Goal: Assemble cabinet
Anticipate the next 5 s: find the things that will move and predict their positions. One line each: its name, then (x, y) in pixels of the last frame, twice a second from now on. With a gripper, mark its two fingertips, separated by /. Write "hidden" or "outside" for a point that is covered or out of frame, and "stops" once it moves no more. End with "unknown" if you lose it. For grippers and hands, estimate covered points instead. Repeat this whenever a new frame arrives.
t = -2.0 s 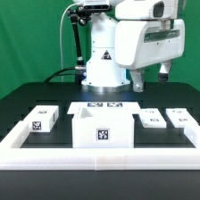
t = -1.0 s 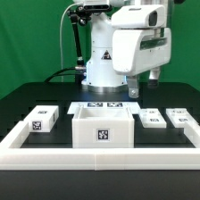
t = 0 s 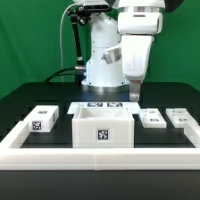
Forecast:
white open cabinet body: (103, 127) (103, 127) (103, 127) (103, 127) (103, 126) (104, 126) (105, 126) (106, 126) (107, 126) (118, 128) (135, 130)
gripper: (135, 100)/(135, 92) (133, 102)/(132, 93) (120, 104)/(118, 94) (113, 108)/(112, 98) (114, 113)/(113, 103) (115, 120)/(114, 109) (114, 117)/(114, 112) (114, 114)/(114, 114) (114, 114)/(114, 114) (132, 118)/(132, 118) (143, 121)/(143, 120)

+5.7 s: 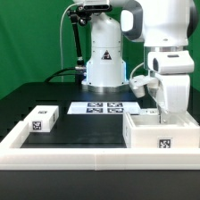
white open cabinet body: (160, 133) (168, 136) stops
gripper: (163, 124)/(163, 123) (174, 125)/(173, 124) (174, 125)/(173, 125) (177, 130)/(169, 121) (177, 132)/(168, 120) (177, 118)/(168, 108) (177, 112)/(169, 103) (179, 111)/(172, 103) (181, 110)/(174, 101) (182, 113)/(175, 104) (185, 119)/(178, 109)

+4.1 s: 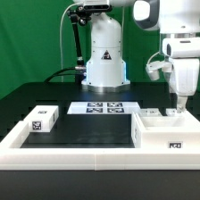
white cabinet door panel: (181, 118) (181, 118) (181, 118) (181, 118) (181, 118) (179, 112) (175, 107) (169, 106) (165, 107) (167, 106) (170, 106)
gripper: (181, 110)/(174, 101) (183, 113)/(176, 105) (185, 120)/(178, 110) (183, 117)/(180, 112) (181, 116)/(180, 115) (180, 115)/(179, 114) (171, 103)/(171, 102) (170, 103)/(169, 103) (164, 104)/(163, 103) (166, 103)/(165, 102) (169, 102)/(168, 102)

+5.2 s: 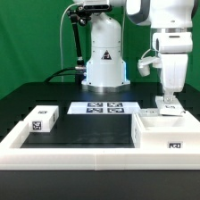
white cabinet door panel: (169, 105) (169, 105) (170, 108) (172, 112) (174, 115) (177, 119) (178, 121) stops
gripper: (168, 102)/(168, 101) (168, 102)/(168, 101) (168, 105)/(168, 104) (170, 108)/(170, 107) (171, 109)/(170, 108) (175, 115)/(174, 114) (176, 118)/(176, 117) (176, 120)/(175, 119) (175, 121)/(174, 119) (179, 128)/(170, 113) (177, 122)/(168, 107)

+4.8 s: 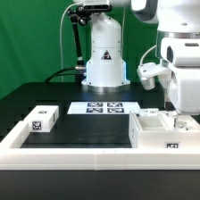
white cabinet door panel: (152, 118) (152, 118) (152, 118) (152, 118) (152, 118) (152, 118) (152, 118) (152, 118) (152, 117) (151, 114) (146, 108)
gripper: (179, 127)/(170, 112) (170, 104)/(162, 92) (162, 99)/(155, 87) (162, 100)/(155, 88) (159, 104)/(152, 93) (158, 111)/(151, 99) (154, 118)/(149, 105) (154, 118)/(150, 108) (153, 114)/(152, 112) (152, 112)/(152, 111) (148, 99)/(147, 98)

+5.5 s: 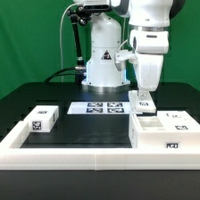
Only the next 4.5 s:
white cabinet door panel: (142, 102) (142, 103) (143, 105) (142, 105) (141, 104) (143, 103) (144, 103) (145, 106) (145, 108) (145, 108)
gripper: (141, 97)/(141, 96) (141, 98)/(140, 97) (143, 100)/(142, 99) (142, 100)/(141, 99) (140, 100)/(140, 99) (143, 97)/(143, 96) (144, 98)/(143, 97) (144, 101)/(144, 100) (144, 103)/(143, 102) (144, 103)/(143, 102)

